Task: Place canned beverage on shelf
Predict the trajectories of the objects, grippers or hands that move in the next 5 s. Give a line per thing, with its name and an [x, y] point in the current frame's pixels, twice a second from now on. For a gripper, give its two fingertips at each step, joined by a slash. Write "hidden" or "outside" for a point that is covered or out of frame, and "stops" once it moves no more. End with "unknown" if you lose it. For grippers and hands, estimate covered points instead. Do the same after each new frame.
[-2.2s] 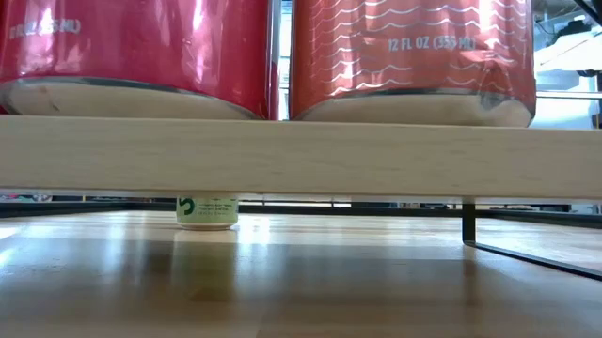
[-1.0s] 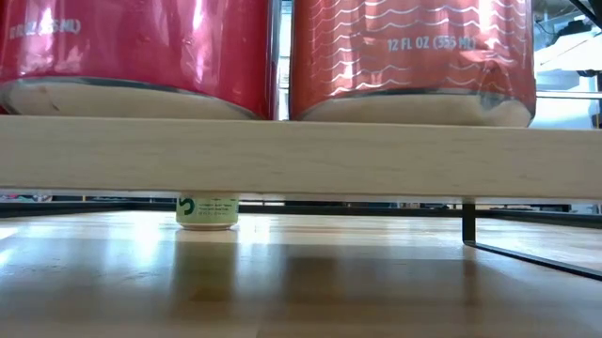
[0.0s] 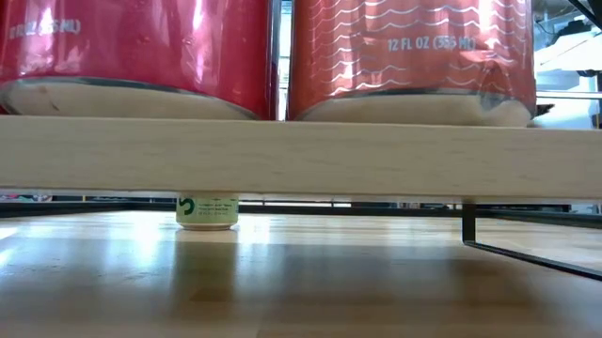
robot gripper: outside outside outside outside outside outside outside [178, 113]/[250, 117] [181, 136]/[242, 140] [184, 155]/[235, 158] outside

